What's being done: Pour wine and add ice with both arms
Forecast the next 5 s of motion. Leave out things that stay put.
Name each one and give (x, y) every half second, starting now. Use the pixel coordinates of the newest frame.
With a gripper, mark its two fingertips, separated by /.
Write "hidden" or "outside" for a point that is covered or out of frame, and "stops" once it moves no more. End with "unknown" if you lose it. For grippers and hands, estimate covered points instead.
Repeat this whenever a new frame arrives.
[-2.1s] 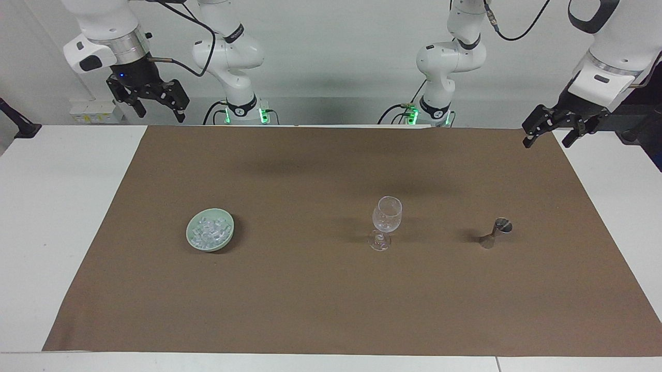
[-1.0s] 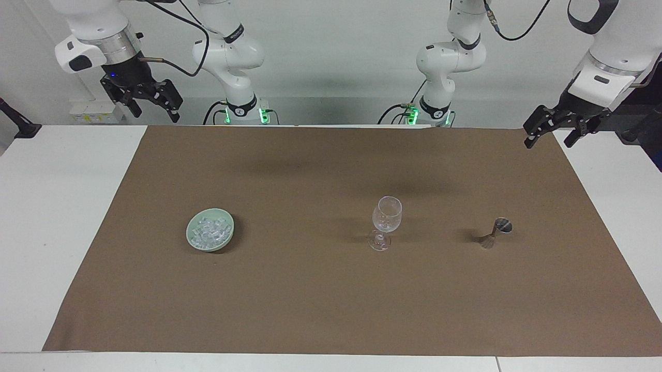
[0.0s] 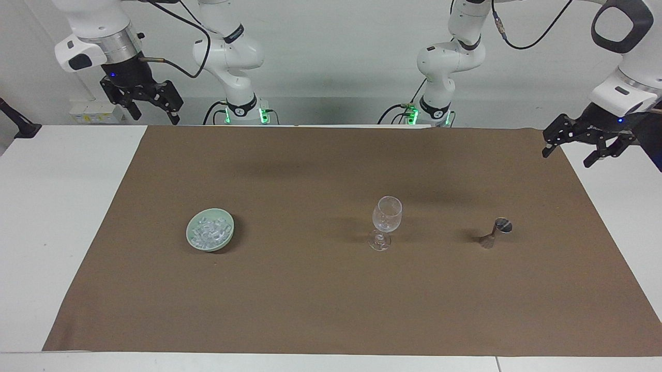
robot's left gripper: (546, 155)/(584, 164) (551, 171)/(583, 190) (552, 189)/(576, 215) (535, 203)/(553, 232) (523, 203)/(535, 231) (511, 212)/(523, 240) (507, 215)/(520, 243) (499, 219)/(511, 246) (497, 221)/(509, 247) (490, 222)/(501, 246) (489, 224)/(497, 244)
robot's right gripper: (139, 118)/(175, 122) (137, 118)/(173, 122) (137, 118)/(172, 122) (138, 117)/(173, 122) (138, 118)/(174, 122) (139, 118)/(174, 123) (143, 124)/(177, 129) (150, 132)/(185, 135) (155, 144)/(189, 146) (155, 144)/(189, 146) (146, 137)/(181, 139)

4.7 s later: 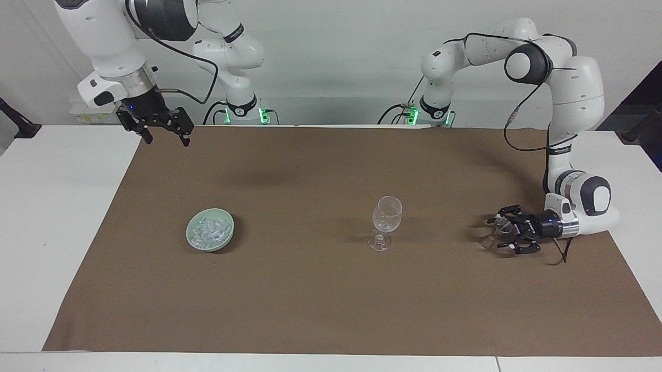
metal jigger: (495, 233) (495, 233) (495, 233) (495, 233) (496, 232) (498, 229) (471, 219) (444, 212) (430, 209) (426, 204) (423, 200)
robot's left gripper: (489, 223)/(499, 245) (489, 225)/(497, 243) (487, 225)/(495, 242) (488, 227)/(494, 241) (489, 231)/(492, 238) (492, 228)/(495, 235) (473, 216)/(475, 223) (431, 211)/(432, 218) (426, 209)/(427, 216) (422, 205)/(423, 212) (418, 202)/(419, 208)
robot's right gripper: (152, 142)/(186, 144) (145, 136)/(180, 138) (147, 135)/(182, 137) (146, 134)/(181, 136) (143, 130)/(179, 132) (144, 130)/(180, 132) (145, 134)/(180, 136) stops

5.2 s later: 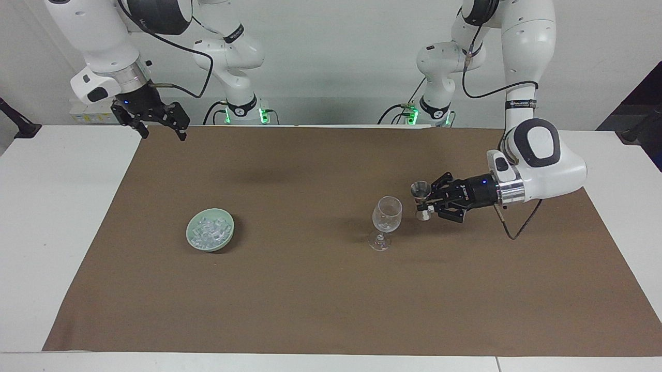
clear ice cube: (208, 224) (208, 224) (208, 224) (208, 224) (208, 224) (208, 224) (208, 224) (208, 224) (208, 224) (206, 223) (195, 219)
robot's right gripper: (148, 136)/(183, 139) (159, 165)/(196, 161) (168, 192)/(202, 184) (176, 209)/(209, 198) (186, 226)/(217, 214) (193, 232)/(220, 222) (198, 232)/(219, 223) (203, 230)/(217, 225) (205, 230)/(215, 226) (204, 230)/(213, 227) (192, 222)/(202, 219)

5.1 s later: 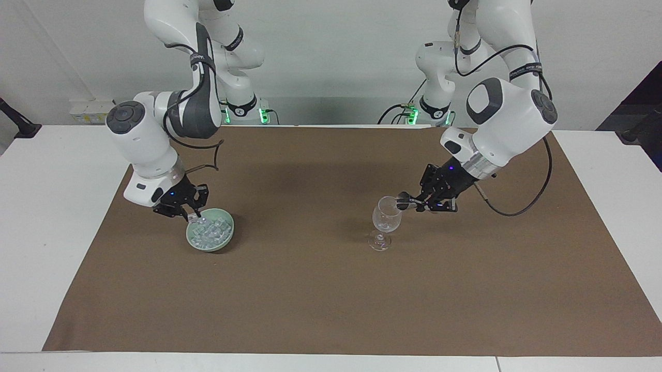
robot's left gripper: (416, 204)/(419, 210) (415, 203)/(417, 210) (417, 201)/(420, 208) (420, 197)/(423, 204) (414, 196)/(417, 202) (416, 195)/(419, 201) (415, 194)/(418, 200) (412, 195)/(415, 200) (413, 196)/(417, 201) (416, 196)/(419, 202) (426, 195)/(430, 201)
robot's right gripper: (189, 219)/(199, 216) (185, 207)/(195, 204) stops

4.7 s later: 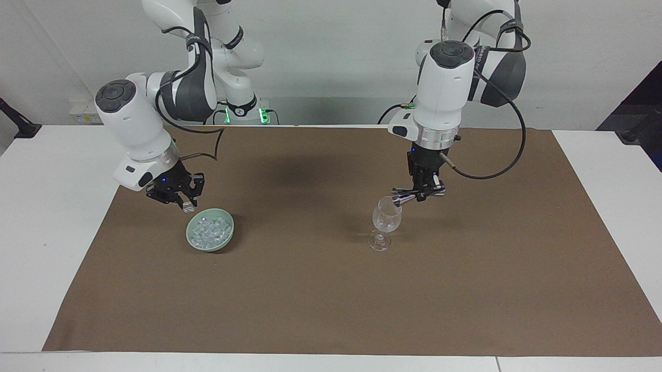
metal jigger: (413, 195) (436, 199) (477, 203) (510, 208) (517, 210) (516, 211) (510, 213) stops
clear ice cube: (189, 207) (189, 207) (189, 207) (188, 205) (184, 197) (190, 194) (217, 191) (265, 182) (295, 176) (328, 178) (358, 186)
robot's left gripper: (417, 194)/(421, 200) (440, 198)/(444, 204) (475, 203)/(479, 210) (504, 209)/(507, 216) (510, 212)/(512, 219) (506, 213)/(509, 219) (502, 213)/(505, 219) (499, 215)/(502, 221) (499, 214)/(502, 220) (498, 212)/(503, 222) (506, 207)/(516, 226)
robot's right gripper: (185, 207)/(194, 204) (185, 207)/(194, 204) (185, 207)/(194, 204) (185, 207)/(194, 204) (179, 200)/(189, 197) (187, 194)/(197, 191) (209, 193)/(220, 190) (260, 183)/(270, 181) (290, 176)/(300, 174) (322, 179)/(332, 177) (354, 187)/(364, 186)

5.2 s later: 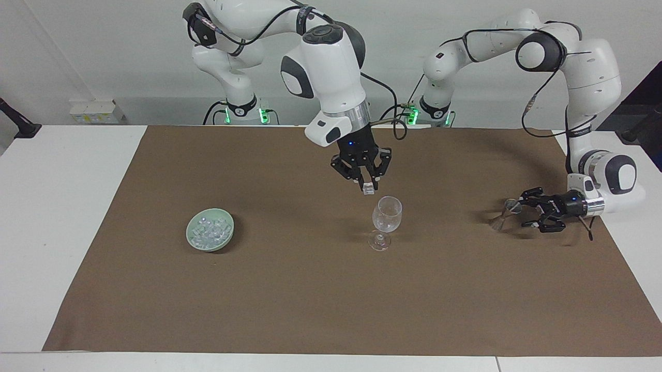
clear ice cube: (368, 188) (387, 192) (390, 197) (391, 197) (392, 198) (384, 220) stops
robot's left gripper: (513, 206)/(523, 224) (543, 183)/(553, 203) (534, 163)/(548, 187) (507, 160)/(533, 179) (512, 145)/(544, 150) (517, 141)/(552, 138) (515, 141)/(551, 138) (515, 140)/(551, 137) (514, 137)/(551, 137) (510, 144)/(546, 145) (512, 145)/(548, 146)
robot's right gripper: (364, 189)/(374, 188) (382, 193)/(393, 192) (386, 199)/(397, 198) (389, 199)/(399, 197) (388, 200)/(398, 199) (387, 200)/(400, 199) (380, 202)/(402, 200) (336, 206)/(373, 206) (279, 211)/(317, 215) (218, 180)/(258, 183) (168, 132)/(208, 135)

